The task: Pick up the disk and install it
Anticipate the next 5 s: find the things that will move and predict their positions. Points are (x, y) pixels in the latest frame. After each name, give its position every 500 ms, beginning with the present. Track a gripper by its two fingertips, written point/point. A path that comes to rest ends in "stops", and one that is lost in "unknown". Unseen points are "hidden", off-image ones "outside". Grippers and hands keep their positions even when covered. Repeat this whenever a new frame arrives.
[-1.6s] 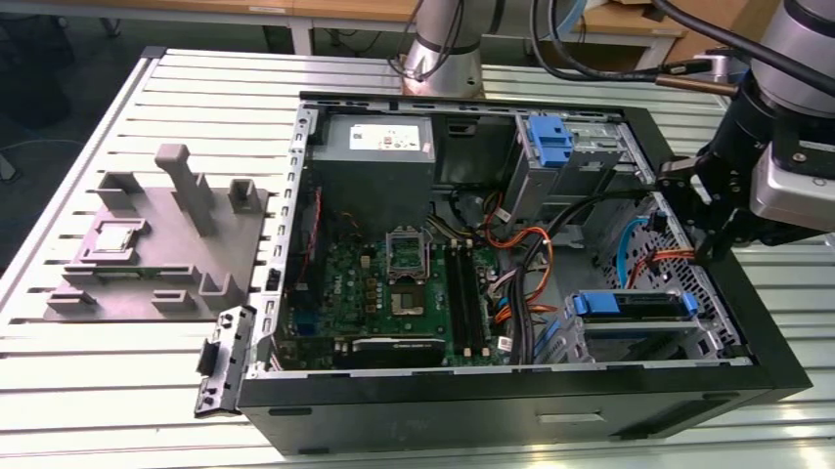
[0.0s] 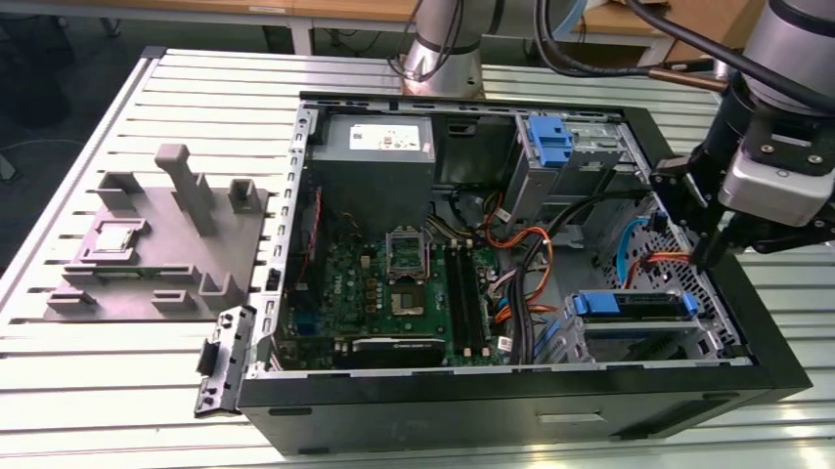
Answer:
gripper: (702, 256)/(710, 259) (703, 260)/(711, 263) (691, 261)/(700, 264) (690, 262)/(698, 266) (688, 262)/(697, 266) (688, 262)/(696, 266) (686, 259)/(694, 264) (686, 259)/(694, 263) (686, 259)/(694, 263) (683, 260)/(691, 264) (678, 263)/(685, 267)

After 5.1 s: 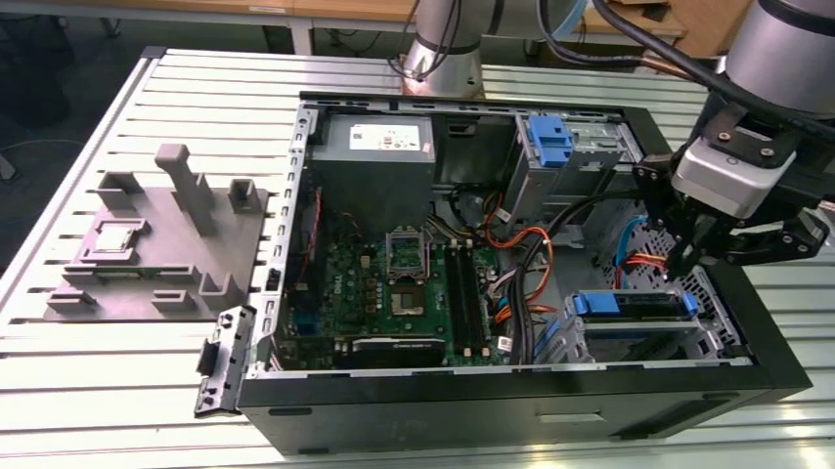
gripper: (677, 263)/(685, 268) (677, 266)/(685, 271) (678, 268)/(685, 273) (678, 268)/(685, 273) (678, 268)/(685, 273) (678, 268)/(685, 273) (678, 268)/(685, 273) (678, 270)/(685, 275) (677, 273)/(684, 278) (676, 275)/(683, 281) (675, 278)/(681, 284)

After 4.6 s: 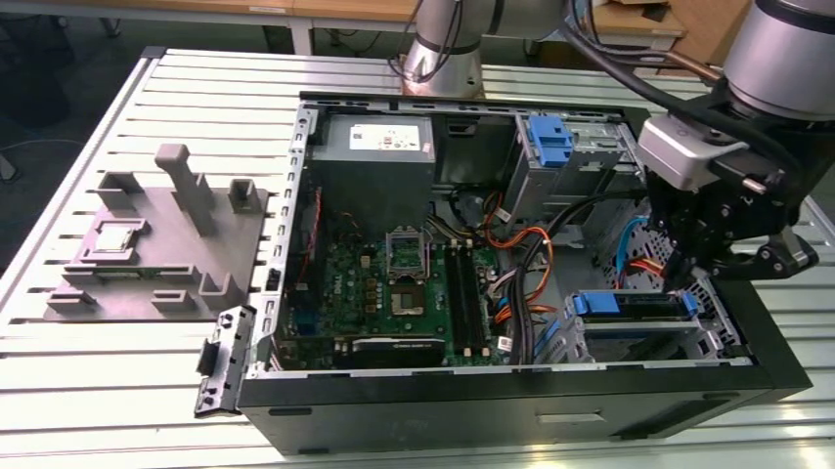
gripper: (676, 276)/(682, 282) (675, 279)/(681, 285) (674, 281)/(679, 287) (671, 281)/(676, 287) (668, 280)/(672, 287) stops

